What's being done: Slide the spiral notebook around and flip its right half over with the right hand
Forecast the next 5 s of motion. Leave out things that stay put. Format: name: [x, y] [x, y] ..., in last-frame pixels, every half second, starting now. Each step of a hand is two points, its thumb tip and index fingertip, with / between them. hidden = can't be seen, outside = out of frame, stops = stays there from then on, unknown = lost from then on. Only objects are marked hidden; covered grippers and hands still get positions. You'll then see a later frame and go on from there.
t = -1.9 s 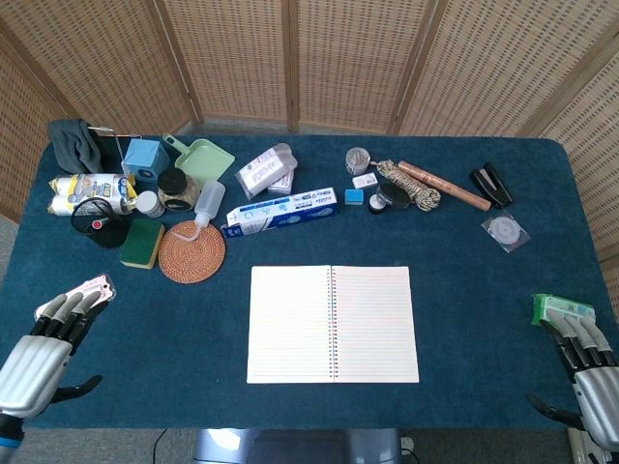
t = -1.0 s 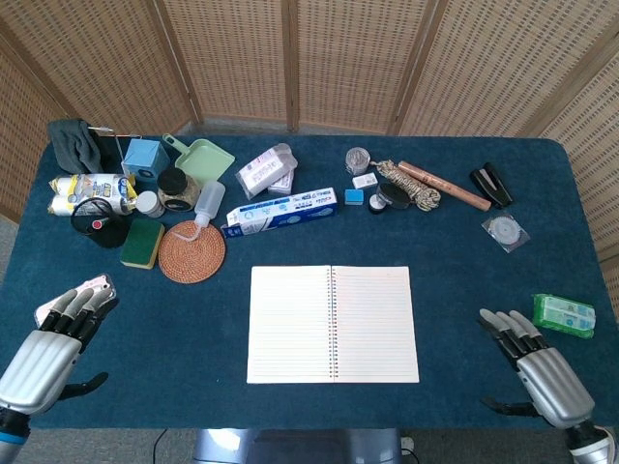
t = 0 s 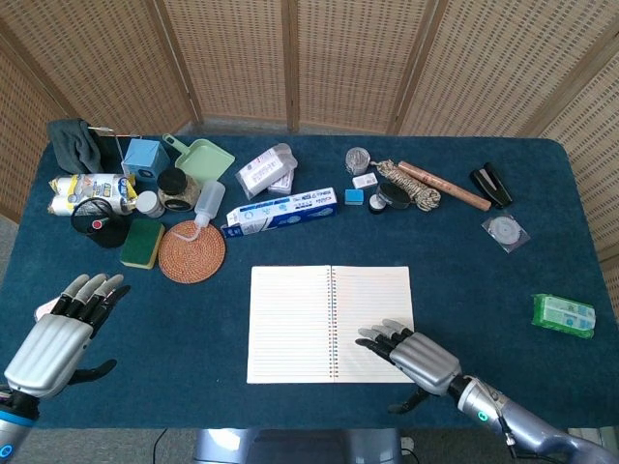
white spiral notebook: [333, 324] [333, 324] [333, 324] [336, 325] [363, 327] [369, 328] [369, 328] [383, 335] [413, 354] [424, 361] [426, 362]
left robot hand: [116, 362]/[131, 286] [113, 362]/[126, 287] [113, 364]/[125, 289] [118, 364]/[131, 289] [124, 361]/[139, 286] [121, 361]/[134, 285] [118, 361]/[131, 284] [125, 361]/[138, 286] [137, 363]/[153, 289] stops
right robot hand: [388, 408]/[355, 341] [382, 395]/[355, 333] [386, 399]/[365, 345] [415, 402]/[399, 352] [448, 407]/[437, 355] [418, 405]/[401, 350] [407, 406]/[387, 348] [426, 416]/[408, 360] [452, 437]/[439, 382] [462, 450]/[451, 394] [472, 438]/[464, 383]

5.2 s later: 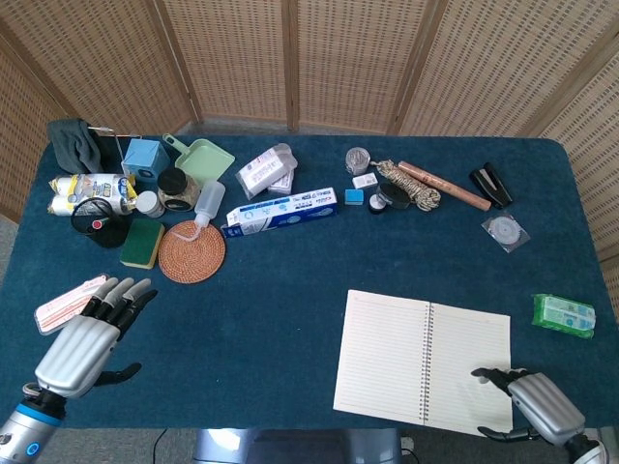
white spiral notebook: [426, 362] [426, 362] [426, 362] [426, 362] [426, 362] [426, 362] [423, 362] [420, 361] [419, 359] [411, 353] [399, 343]
left robot hand: [141, 365]/[158, 291] [146, 367]/[165, 293] [148, 369]/[166, 297] [149, 372]/[168, 300] [150, 374]/[169, 301] [148, 374]/[167, 300] [146, 372]/[164, 299] [144, 371]/[162, 298] [141, 371]/[158, 297] [137, 370]/[152, 295] [131, 371]/[145, 297]
right robot hand: [478, 428]/[471, 373] [520, 429]/[524, 368] [534, 438]/[542, 369] [541, 444]/[546, 378] [538, 443]/[540, 378] [525, 441]/[525, 376] [510, 439]/[504, 383] [505, 437]/[494, 402] [505, 434]/[495, 415] [494, 417]/[486, 401] [464, 385]/[457, 375]

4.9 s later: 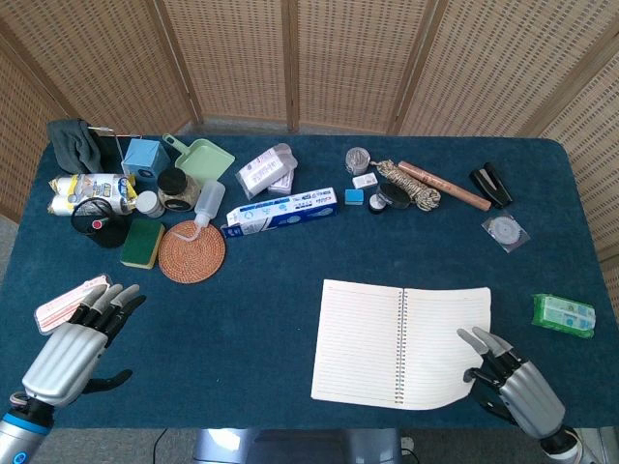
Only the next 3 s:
white spiral notebook: [401, 344] [391, 340] [375, 338] [361, 339] stops
left robot hand: [132, 371]/[146, 297] [128, 373]/[142, 298] [124, 372]/[136, 297] [119, 371]/[130, 295] [116, 369]/[125, 294] [107, 368]/[113, 292] [100, 375]/[105, 299]
right robot hand: [471, 390]/[465, 380] [434, 367]/[423, 358] [398, 352]/[377, 338] [370, 344]/[336, 318] [357, 340]/[315, 303] [358, 332]/[316, 288] [422, 324]/[402, 266]

